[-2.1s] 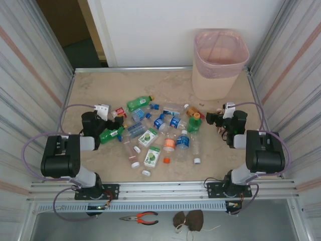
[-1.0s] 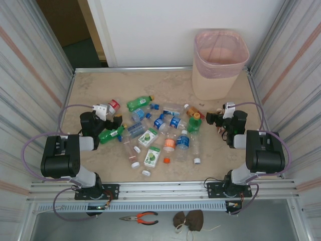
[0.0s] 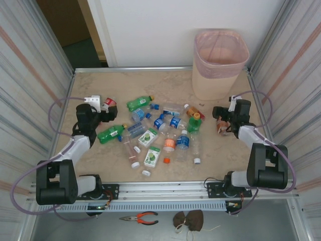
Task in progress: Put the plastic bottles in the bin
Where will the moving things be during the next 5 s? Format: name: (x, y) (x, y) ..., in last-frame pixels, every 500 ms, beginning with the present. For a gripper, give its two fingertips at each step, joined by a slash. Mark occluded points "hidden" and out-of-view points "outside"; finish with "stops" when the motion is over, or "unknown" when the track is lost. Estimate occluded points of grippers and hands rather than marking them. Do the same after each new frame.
brown drink bottle with cream cap: (222, 123) (222, 123) (222, 123) (224, 118) (228, 95) (229, 56) (219, 41) (212, 48) (210, 54) (208, 61) (209, 67)
clear cola bottle with red label: (107, 108) (109, 109) (111, 109) (110, 110) (109, 109) (108, 109) (110, 110) (113, 110) stops
robot's left gripper: (97, 105)/(114, 106) (97, 98)/(113, 96) (99, 106)/(115, 106) stops
robot's right gripper: (217, 109)/(233, 111) (217, 118)/(230, 122) (216, 124)/(227, 127) (218, 124)/(226, 127) (226, 101)/(236, 103) (224, 59)/(235, 61) (214, 45)/(223, 46) (207, 52)/(216, 53) (203, 62)/(211, 62) (204, 71)/(213, 71) (206, 76)/(215, 76)

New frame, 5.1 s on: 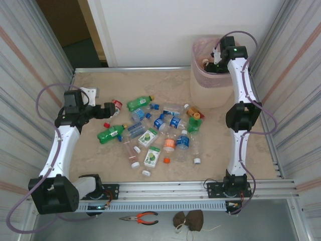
clear cola bottle with red label: (114, 110) (114, 110) (114, 110) (114, 109) (113, 109) (113, 109) (114, 109) (114, 106) (120, 89) (134, 85) (151, 86)
robot's left gripper: (97, 106)/(113, 107) (98, 106)/(114, 107) (100, 108)/(116, 109) (103, 112)/(117, 111) (103, 113)/(117, 112) (103, 113)/(116, 113) (108, 119)/(117, 119) (109, 117)/(116, 117) (113, 98)/(120, 98) (150, 96)/(154, 99) (163, 98)/(165, 102)
robot's right gripper: (206, 77)/(215, 77) (200, 71)/(209, 71) (195, 81)/(203, 81) (192, 81)/(202, 82) (195, 70)/(207, 71) (203, 56)/(216, 57) (205, 70)/(219, 71) (204, 76)/(218, 77) (191, 81)/(204, 82) (164, 88)/(174, 81) (164, 86)/(174, 77)

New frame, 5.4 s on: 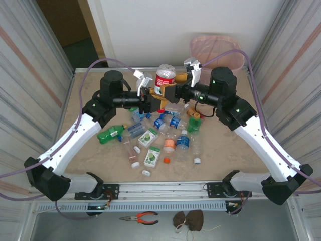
clear cola bottle with red label: (164, 87) (165, 86) (168, 83) (187, 67) (211, 46) hidden hidden hidden hidden hidden hidden
robot's left gripper: (165, 98)/(167, 103) (165, 97)/(167, 102) (165, 96)/(167, 103) (151, 92)/(158, 102) (141, 98)/(149, 106) (136, 98)/(145, 105) (136, 101)/(145, 108) (135, 102)/(144, 108) (132, 106)/(141, 113) (122, 116)/(132, 124) (116, 128)/(125, 136)
robot's right gripper: (162, 86)/(172, 78) (160, 87)/(168, 80) (160, 87)/(166, 81) (182, 65)/(190, 63) (207, 42)/(216, 42) (207, 49)/(216, 49) (206, 66)/(215, 66) (204, 76)/(213, 76) (203, 76)/(214, 76) (207, 62)/(220, 61) (213, 50)/(228, 49)

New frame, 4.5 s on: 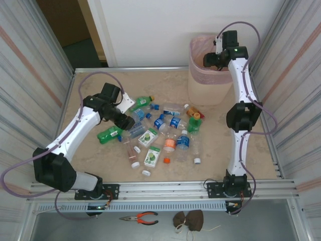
green bottle with yellow cap: (111, 134) (111, 134) (111, 134) (111, 134) (112, 134) (110, 133) (112, 107) (125, 108) (138, 108) (146, 109) (146, 109)
robot's left gripper: (123, 116)/(132, 124) (116, 128)/(125, 136) (108, 131)/(118, 140) (103, 133)/(115, 141) (106, 138)/(115, 143) (106, 136)/(114, 140) (110, 113)/(117, 116) (127, 95)/(132, 104) (147, 105)/(148, 118) (154, 111)/(153, 125) (154, 111)/(152, 125)
robot's right gripper: (207, 63)/(220, 62) (213, 50)/(228, 49) (211, 55)/(226, 53) (209, 57)/(224, 55) (208, 59)/(224, 57) (201, 65)/(216, 61) (188, 79)/(201, 76) (165, 88)/(173, 81) (151, 112)/(152, 91) (144, 120)/(143, 100) (144, 118)/(143, 103)

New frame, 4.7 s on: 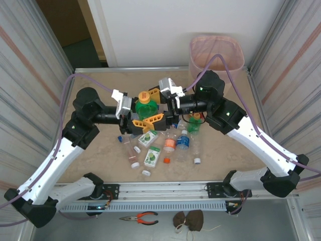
green bottle with yellow cap: (146, 109) (145, 109) (161, 89) (187, 75) (212, 60) (227, 52) hidden hidden hidden hidden hidden
robot's left gripper: (154, 111)/(152, 125) (153, 109)/(152, 126) (136, 100)/(143, 117) (109, 95)/(120, 99) (110, 97)/(121, 100) (114, 100)/(125, 103) (115, 101)/(126, 103) (114, 106)/(125, 107) (111, 116)/(123, 115) (117, 134)/(130, 131) (121, 146)/(132, 142)
robot's right gripper: (144, 120)/(142, 101) (144, 118)/(143, 102) (158, 91)/(162, 78) (201, 48)/(212, 45) (221, 39)/(233, 39) (218, 57)/(229, 57) (215, 70)/(224, 69) (213, 69)/(227, 68) (214, 59)/(228, 59) (217, 49)/(235, 48) (223, 59)/(241, 58)

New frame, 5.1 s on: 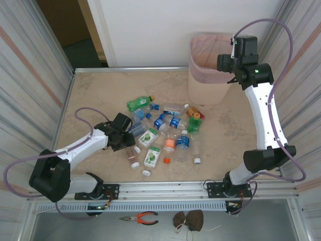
clear grape juice bottle with white cap: (130, 151) (128, 151) (130, 139) (137, 119) (142, 109) (147, 100) (146, 100) (165, 83) (205, 47) (208, 47) (204, 57)
robot's left gripper: (122, 146)/(132, 143) (124, 145)/(131, 142) (124, 132)/(130, 131) (132, 110)/(137, 110) (137, 94)/(142, 95) (140, 92)/(144, 92) (139, 92)/(144, 92) (130, 97)/(139, 98) (127, 106)/(136, 107) (128, 109)/(138, 111) (128, 111)/(138, 112)
robot's right gripper: (223, 60)/(242, 60) (223, 66)/(241, 66) (210, 72)/(226, 73) (178, 92)/(192, 88) (149, 108)/(162, 99) (141, 111)/(155, 101) (142, 108)/(152, 101) (159, 89)/(171, 85) (197, 51)/(209, 52) (203, 46)/(213, 48) (197, 62)/(207, 64)

